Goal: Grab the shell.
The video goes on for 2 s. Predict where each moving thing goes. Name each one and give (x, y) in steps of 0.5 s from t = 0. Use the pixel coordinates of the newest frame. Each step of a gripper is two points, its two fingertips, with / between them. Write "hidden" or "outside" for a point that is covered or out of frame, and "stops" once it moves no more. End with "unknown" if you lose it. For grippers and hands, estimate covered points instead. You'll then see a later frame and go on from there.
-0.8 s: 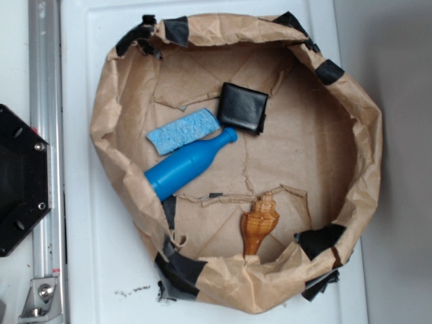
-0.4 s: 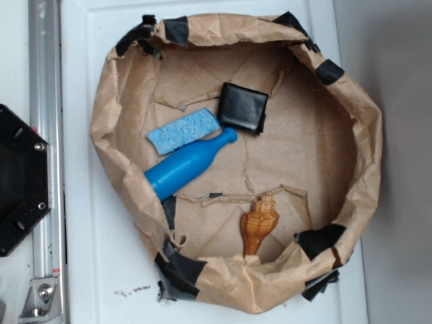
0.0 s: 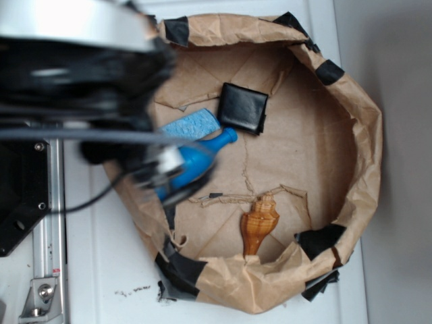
orange-brown spiral shell: (259, 225) (259, 225) (259, 225) (263, 193) (266, 161)
black robot gripper: (111, 118)/(165, 152) (170, 164)/(228, 189) (228, 211)/(290, 225) (238, 178)/(287, 198) (248, 145)/(285, 170)

